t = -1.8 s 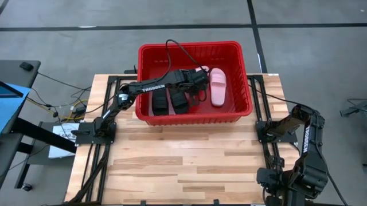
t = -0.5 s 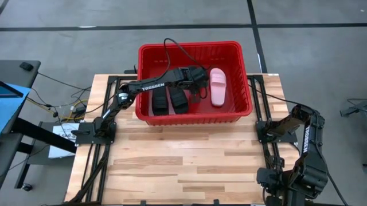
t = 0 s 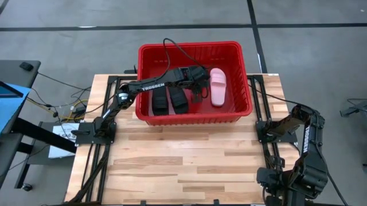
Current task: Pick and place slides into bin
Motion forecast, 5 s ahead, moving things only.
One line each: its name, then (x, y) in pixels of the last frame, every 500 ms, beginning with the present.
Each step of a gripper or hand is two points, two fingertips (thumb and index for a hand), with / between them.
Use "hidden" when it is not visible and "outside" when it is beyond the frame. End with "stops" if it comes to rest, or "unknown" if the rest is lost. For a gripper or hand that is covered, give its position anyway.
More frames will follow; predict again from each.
pink slide sandal: (198, 81) (198, 81) (199, 82) (199, 85) (199, 89) stops
robot's left gripper: (201, 84)/(201, 87) (200, 81)/(201, 88) (200, 80)/(201, 88) (200, 84)/(201, 92) (200, 82)/(200, 90) (196, 72)/(200, 81) (202, 105)/(205, 116) (198, 143)/(199, 154) (174, 148)/(173, 157) (153, 135)/(152, 143) (146, 130)/(145, 138)
robot's right gripper: (264, 186)/(264, 182) (264, 186)/(264, 182) (264, 186)/(264, 182) (264, 186)/(264, 182) (264, 186)/(264, 182) (257, 182)/(257, 178) (256, 160)/(256, 156) (251, 161)/(250, 158) (245, 163)/(244, 160) (243, 160)/(242, 157) (243, 149)/(242, 146)

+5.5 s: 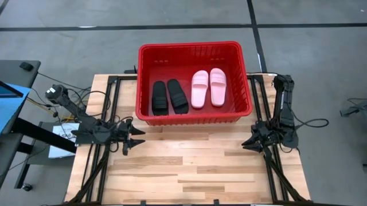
human hand: outside outside outside outside outside outside outside outside outside (329, 34)/(322, 35) (319, 98)/(313, 96)

